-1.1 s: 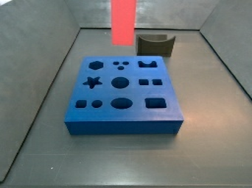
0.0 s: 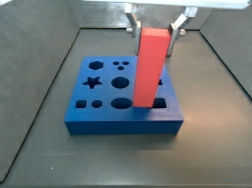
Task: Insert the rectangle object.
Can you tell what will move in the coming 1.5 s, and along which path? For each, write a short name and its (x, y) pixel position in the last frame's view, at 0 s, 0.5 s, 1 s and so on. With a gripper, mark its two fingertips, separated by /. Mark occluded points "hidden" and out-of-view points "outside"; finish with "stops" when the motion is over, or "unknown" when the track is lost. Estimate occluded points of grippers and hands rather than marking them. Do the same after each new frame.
red rectangular block: (150, 66) (156, 67) (162, 67) (170, 69)
robot gripper: (137, 53)/(168, 56) (143, 54)/(175, 57) (150, 55)/(181, 57) (157, 56)/(189, 58)

